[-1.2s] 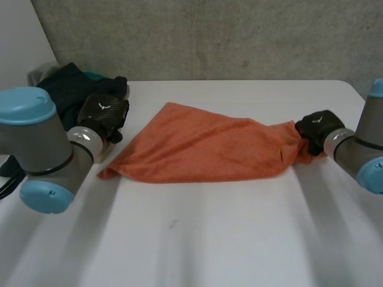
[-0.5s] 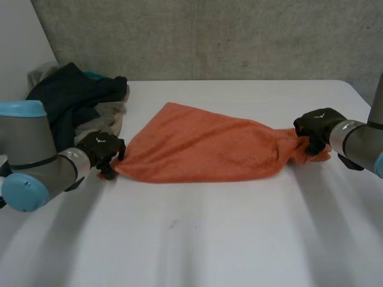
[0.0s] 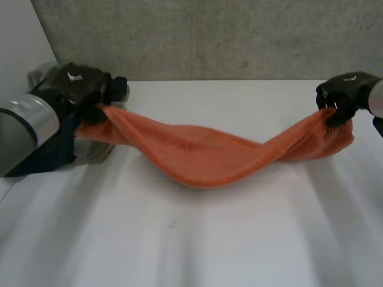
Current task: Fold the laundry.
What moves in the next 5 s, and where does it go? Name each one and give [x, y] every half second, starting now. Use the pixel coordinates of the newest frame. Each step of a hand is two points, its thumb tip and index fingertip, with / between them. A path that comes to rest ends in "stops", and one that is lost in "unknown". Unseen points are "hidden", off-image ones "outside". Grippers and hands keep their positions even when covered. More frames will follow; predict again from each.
orange towel: [214, 151] [201, 143] [188, 136] [196, 109] [218, 69] [230, 114] [239, 137] [236, 136] [231, 184] [226, 147] [220, 109]
left black robot hand: [101, 118]/[108, 105] [118, 84]/[123, 69] [134, 51]/[138, 32] outside outside [119, 109]/[125, 96] [120, 133]/[124, 121] [114, 128]/[118, 118] [87, 224]/[105, 209] [101, 170]/[113, 156] [114, 117]/[122, 103]
right black robot hand: [330, 123]/[321, 108] [306, 146]/[300, 130] [282, 169]/[278, 153] [296, 124]/[292, 107] [336, 33]/[329, 15] [312, 100]/[302, 87] [317, 181]/[301, 136] [334, 179]/[327, 167] [379, 224]/[363, 213] [361, 171]/[350, 162] [343, 118]/[336, 111]

